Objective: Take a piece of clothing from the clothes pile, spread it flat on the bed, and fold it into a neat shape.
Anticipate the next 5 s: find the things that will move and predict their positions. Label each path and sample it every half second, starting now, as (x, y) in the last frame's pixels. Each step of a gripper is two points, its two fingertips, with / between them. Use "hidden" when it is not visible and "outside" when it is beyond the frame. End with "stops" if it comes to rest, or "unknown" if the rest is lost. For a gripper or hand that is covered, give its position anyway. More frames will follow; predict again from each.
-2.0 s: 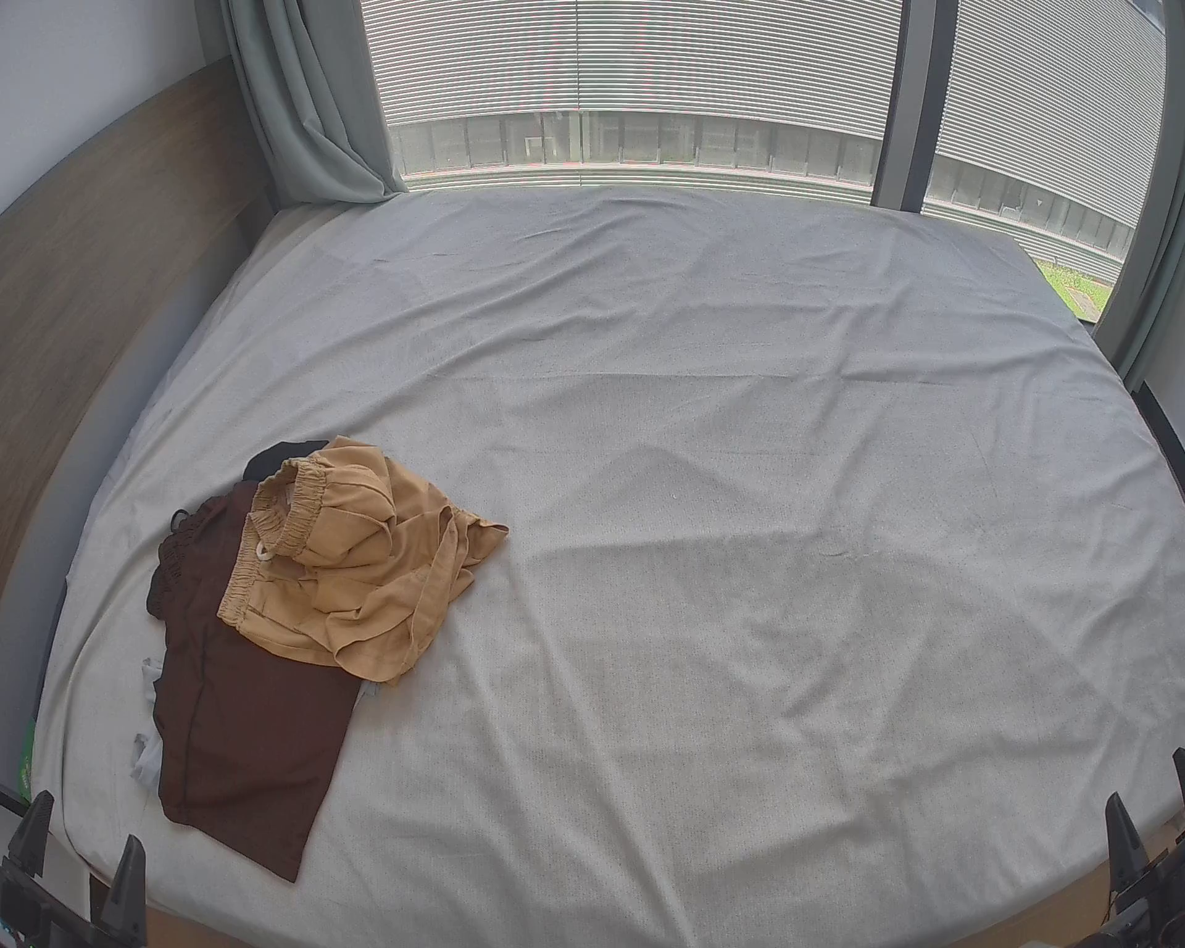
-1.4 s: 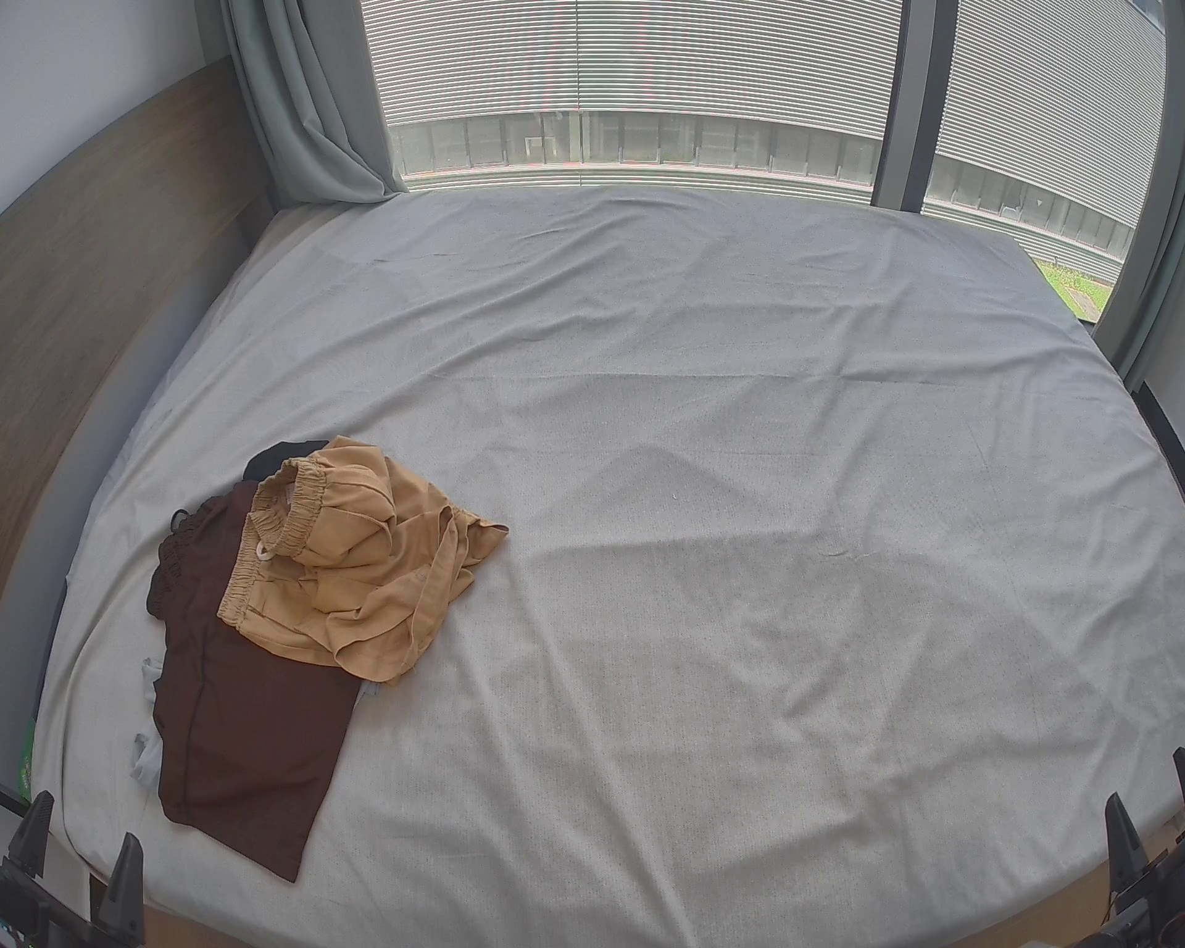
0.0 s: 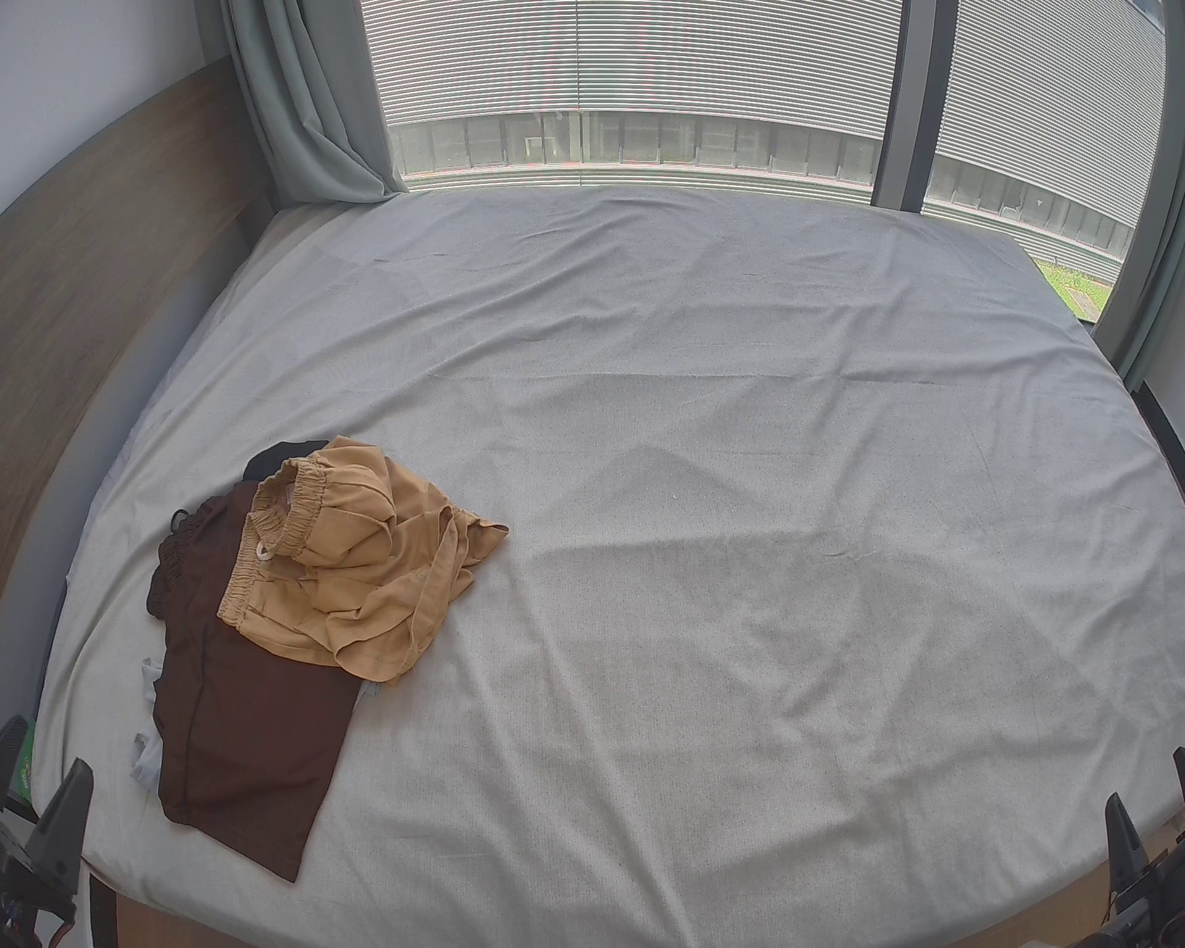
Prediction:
robot's left gripper: (25, 720)/(84, 764) (63, 674)/(120, 712) (117, 636)/(174, 657) (140, 582)/(199, 579) (172, 557)/(230, 563) (191, 538)/(246, 537) (212, 520)/(267, 514) (235, 506)/(288, 498) (267, 497)/(320, 488) (302, 499)/(355, 495) (321, 500)/(367, 497)

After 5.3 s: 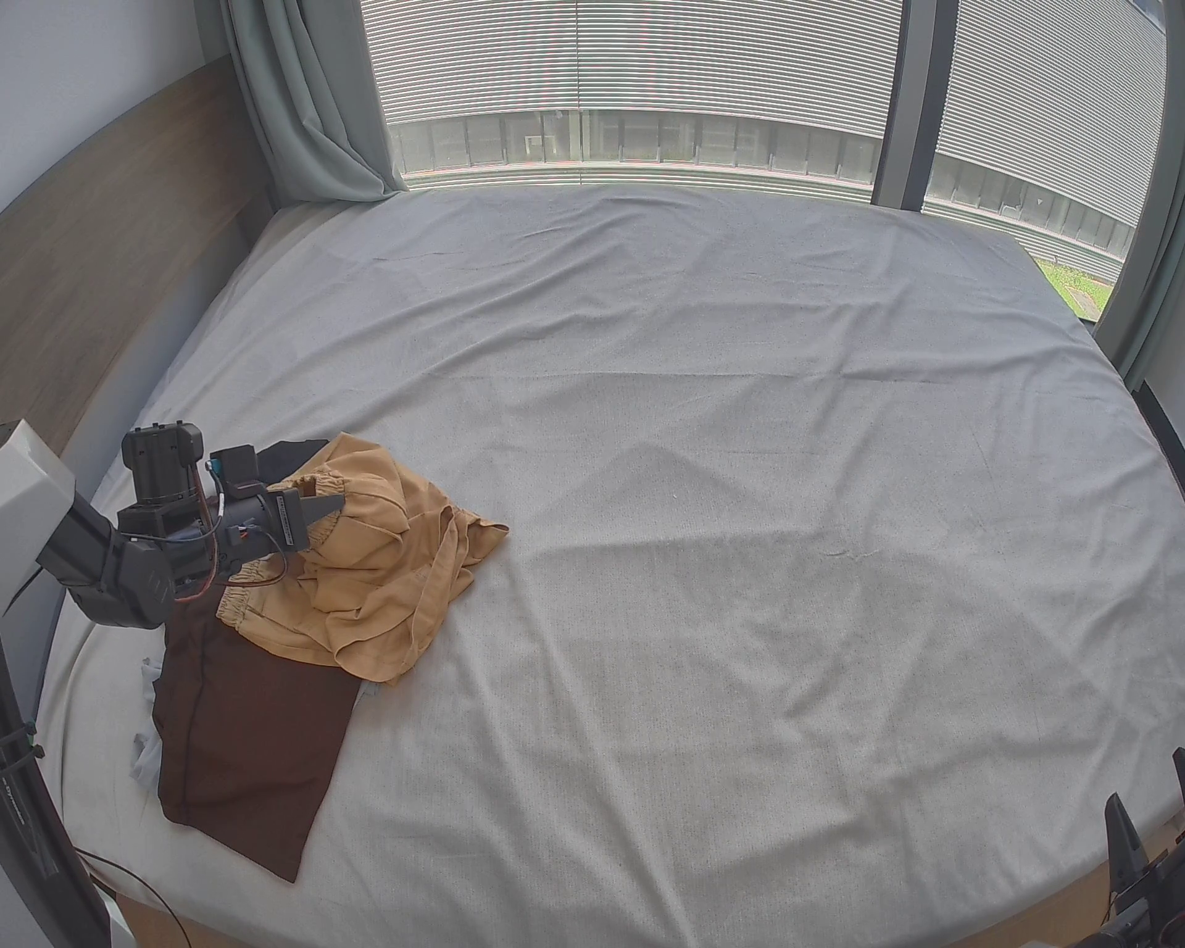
tan drawstring shorts: (357, 561) (357, 562) (357, 563) (358, 562) (360, 561) (361, 559) (363, 557) (391, 550) (445, 547) (500, 551) (570, 577)
robot's left gripper: (341, 502)/(344, 502) (325, 521)/(328, 520) (313, 529)/(316, 528) (311, 521)/(314, 520) (304, 495)/(306, 493) (293, 444)/(293, 440) (296, 429)/(297, 424) (337, 383)/(337, 378) (402, 371)/(403, 365) (497, 347)/(498, 340) (637, 361)/(639, 354)

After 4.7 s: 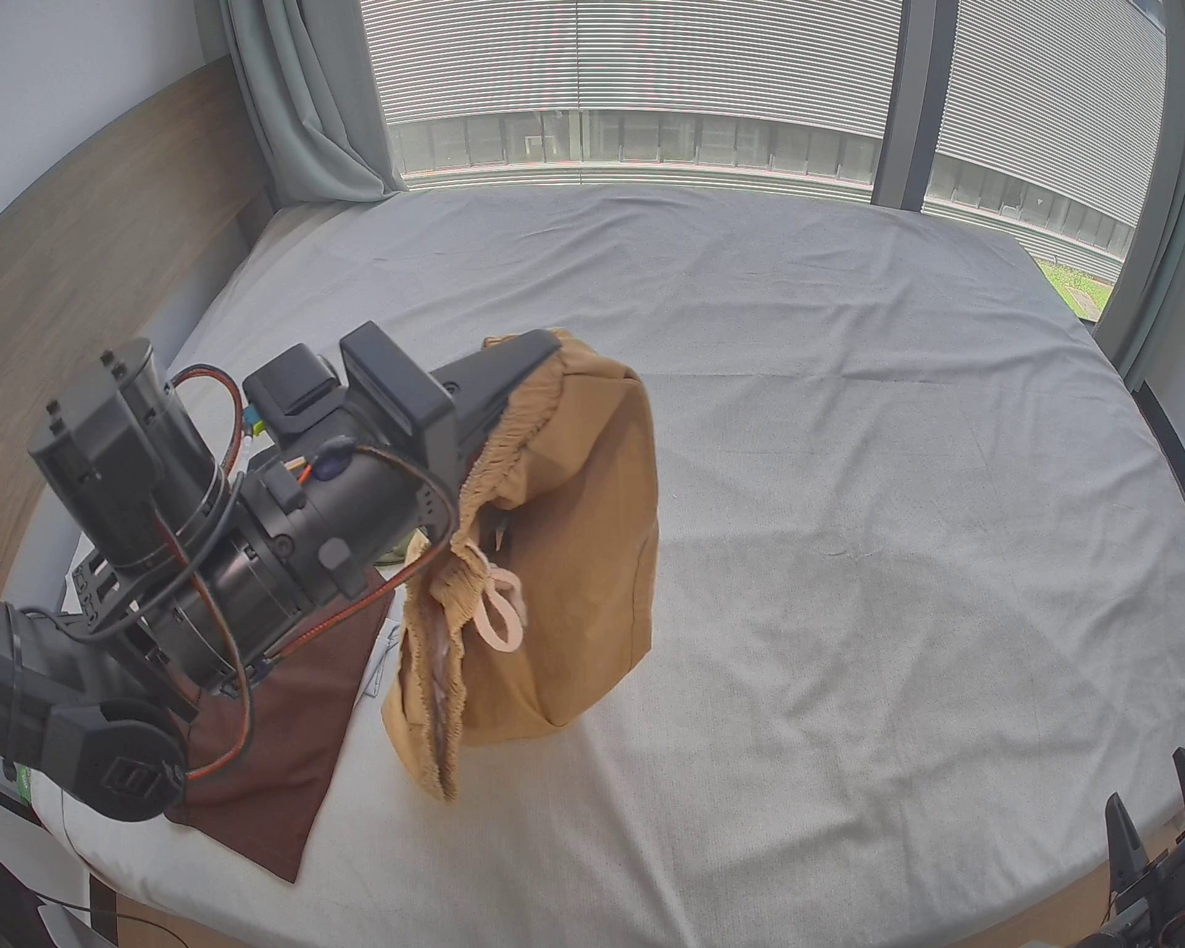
tan drawstring shorts: (522, 554) (602, 592) (744, 586) (886, 579) (845, 604) (757, 638) (669, 671) (643, 681) (633, 686) (622, 691) (622, 691)
robot's left gripper: (550, 352)/(551, 345) (708, 387)/(711, 380) (891, 434)/(895, 428) (1013, 301)/(1017, 292) (741, 381)/(744, 374) (610, 476)/(613, 473) (556, 534)/(559, 531) (460, 573)/(462, 571) (404, 604)/(407, 605) (398, 609)/(400, 610) (402, 621)/(405, 621)

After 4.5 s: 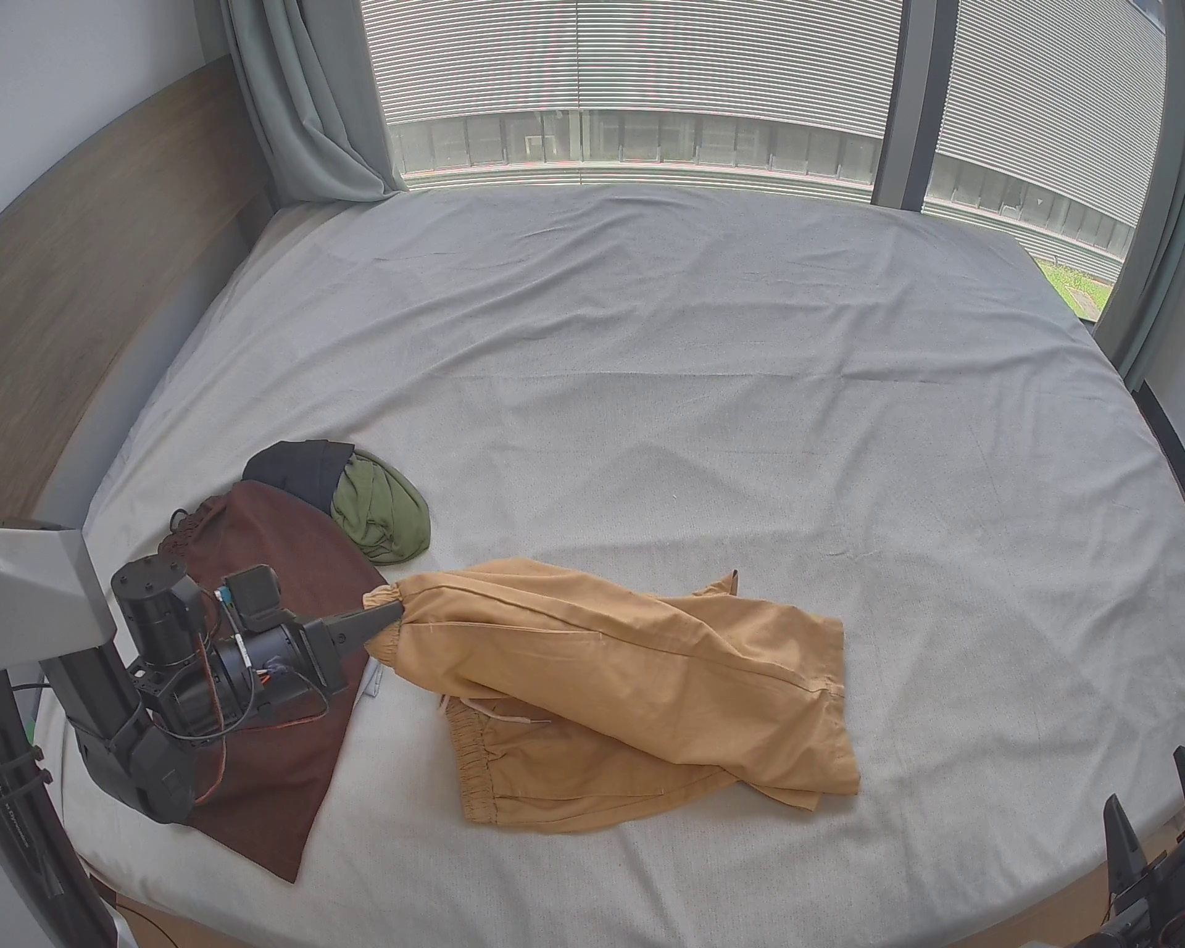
robot's right gripper: (1113, 796)/(1178, 749) (1113, 797)/(1178, 749) (1113, 796)/(1178, 749) (1132, 781)/outside outside (1123, 681)/(1163, 654) (1064, 670)/(1104, 652) (999, 657)/(1046, 638) (949, 626)/(999, 614) (909, 623)/(957, 626) (875, 628)/(925, 632)

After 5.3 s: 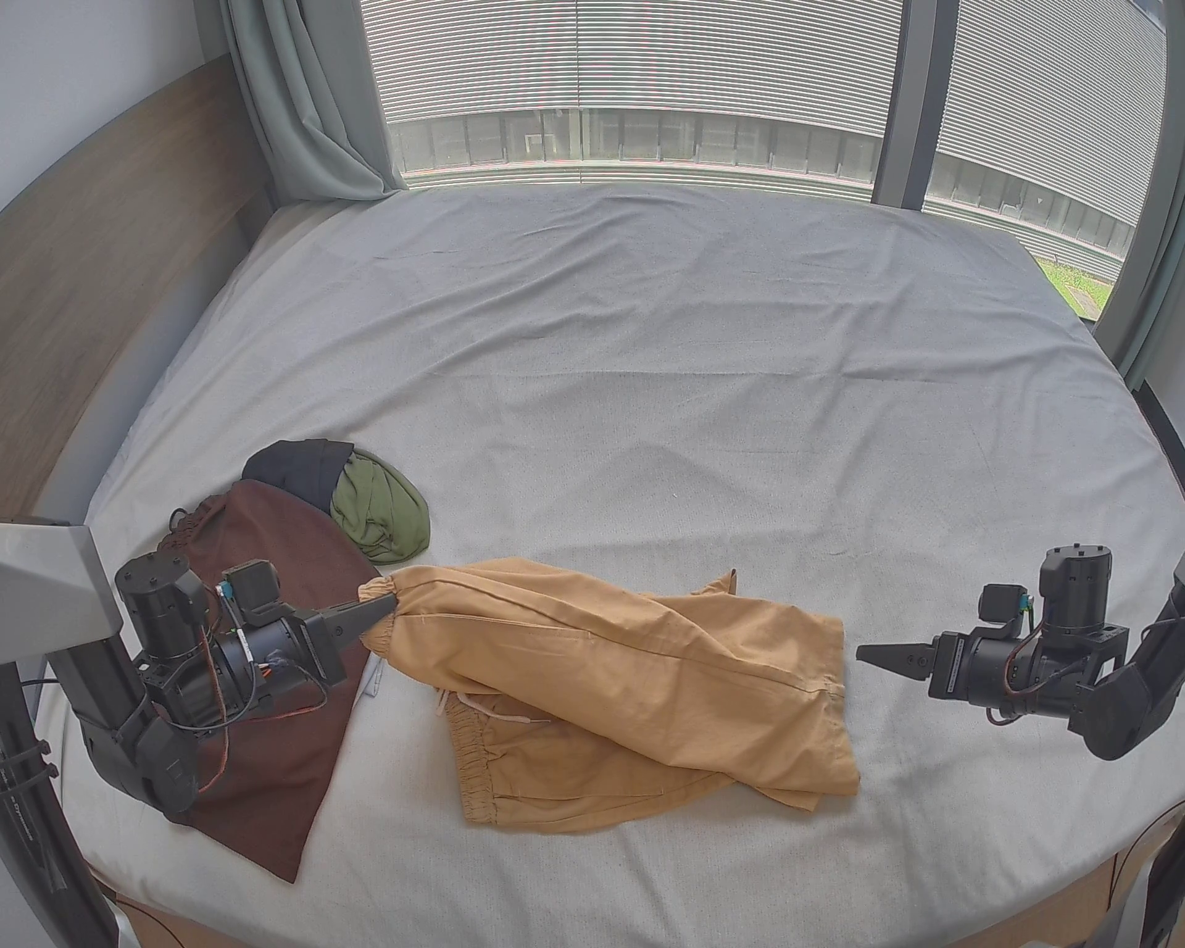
robot's right gripper: (860, 648)/(909, 655) (839, 655)/(885, 666) (819, 680)/(864, 694) (796, 685)/(839, 699) (784, 688)/(826, 702) (794, 681)/(831, 693) (786, 695)/(821, 703) (787, 692)/(814, 698) (827, 683)/(828, 683) (847, 689)/(847, 689) (833, 684)/(842, 684)

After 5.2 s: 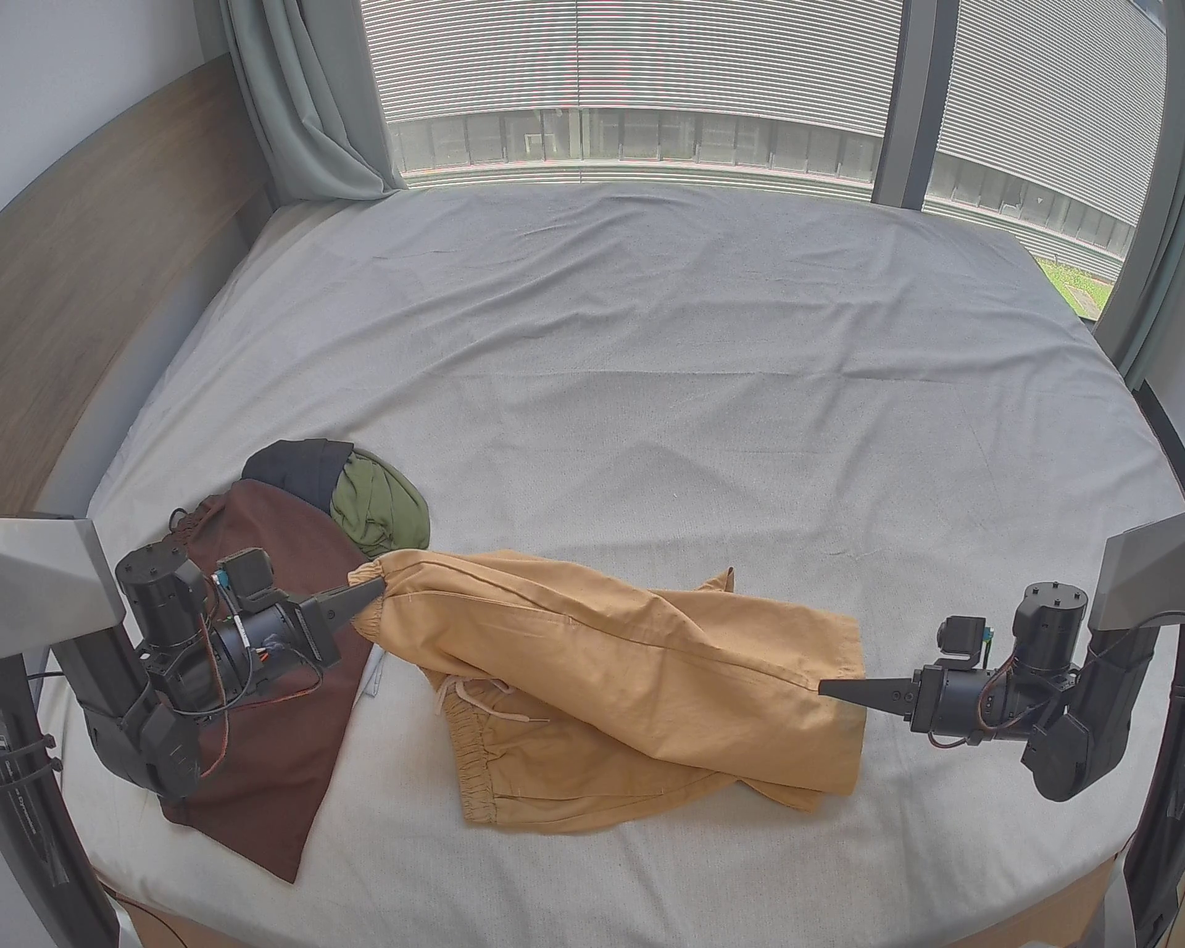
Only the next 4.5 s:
tan drawstring shorts: (618, 683) (617, 683) (617, 683) (617, 683) (618, 682) (620, 680) (622, 670) (620, 657) (612, 649) (602, 637)
robot's left gripper: (378, 584)/(381, 585) (380, 585)/(383, 585) (380, 585)/(383, 585) (381, 584)/(384, 584) (382, 584)/(385, 584) (385, 578)/(388, 579) (386, 565)/(389, 566) (375, 544)/(378, 544) (364, 510)/(366, 509) (349, 498)/(350, 496)
robot's right gripper: (822, 684)/(836, 684) (794, 693)/(810, 691) (780, 700)/(798, 698) (778, 702)/(791, 700) (789, 692)/(790, 692) (803, 668)/(804, 667) (823, 642)/(823, 641) (835, 615)/(836, 614) (839, 608)/(839, 607) (850, 590)/(851, 589)

